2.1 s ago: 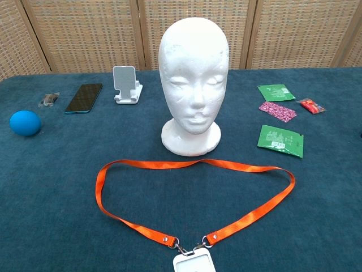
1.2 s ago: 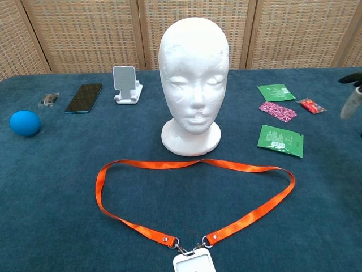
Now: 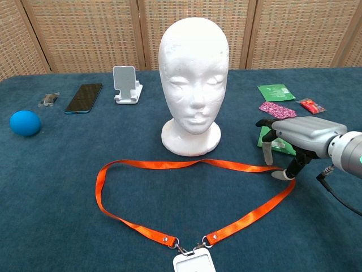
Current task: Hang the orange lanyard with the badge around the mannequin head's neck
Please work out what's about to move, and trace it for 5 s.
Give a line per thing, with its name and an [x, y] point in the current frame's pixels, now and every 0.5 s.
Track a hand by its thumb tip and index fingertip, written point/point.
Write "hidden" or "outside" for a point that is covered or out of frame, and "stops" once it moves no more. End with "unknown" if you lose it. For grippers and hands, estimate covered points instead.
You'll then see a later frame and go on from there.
orange lanyard with white badge: [193, 211] [193, 211] [194, 210] [194, 209] [195, 209] [195, 210] [195, 210] [195, 211] [195, 210] [194, 206] [194, 191]
left robot hand: outside outside outside outside [75, 148]/[88, 128] [112, 161]/[119, 151] [119, 164]/[124, 158] [120, 163]/[121, 160] [117, 155]/[119, 152] [112, 137]/[114, 134] [114, 104]/[118, 101]
right robot hand: [273, 174]/[269, 164] [271, 171]/[271, 167] [270, 170]/[273, 166] [273, 165]/[275, 162] [274, 164]/[277, 161] [273, 170]/[275, 166] [271, 168]/[273, 164] [272, 168]/[274, 164] [268, 169]/[270, 165] [266, 166]/[268, 162] [272, 140]/[273, 135]

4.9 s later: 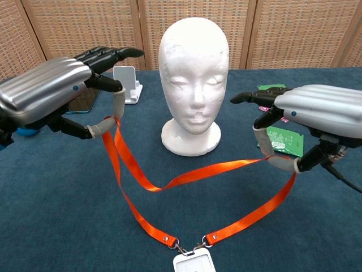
orange lanyard with white badge: [193, 200] [195, 165] [199, 110] [203, 79] [206, 74] [204, 90] [203, 137] stops
left robot hand: [114, 121]/[118, 117] [115, 59]/[118, 55] [112, 20]/[114, 18] [113, 2]/[115, 0] [122, 9]/[123, 4] [121, 31]/[123, 16] [107, 55]/[108, 0] [48, 52]/[41, 0] outside outside outside
right robot hand: [269, 160]/[270, 156] [281, 84]/[282, 79] [287, 25]/[290, 22] [287, 0]/[289, 0] [283, 0]/[285, 0] [280, 5]/[280, 0] [293, 29]/[290, 0] [340, 43]/[341, 0] [361, 78]/[356, 39] [335, 138]/[302, 113] [289, 163]/[257, 146]

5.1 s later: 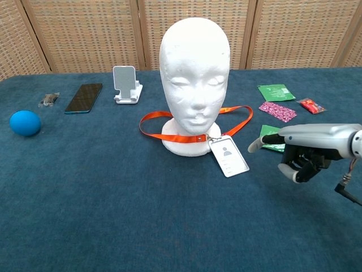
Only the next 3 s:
orange lanyard with white badge: [203, 139] [203, 141] [204, 152] [204, 173] [207, 197] [209, 203] [209, 204]
right robot hand: [279, 166]/[249, 150] [267, 178]/[241, 166] [265, 194]/[238, 185] [265, 228]/[233, 220] [269, 262]/[239, 260] [265, 225]/[235, 229] [342, 131]/[333, 115]

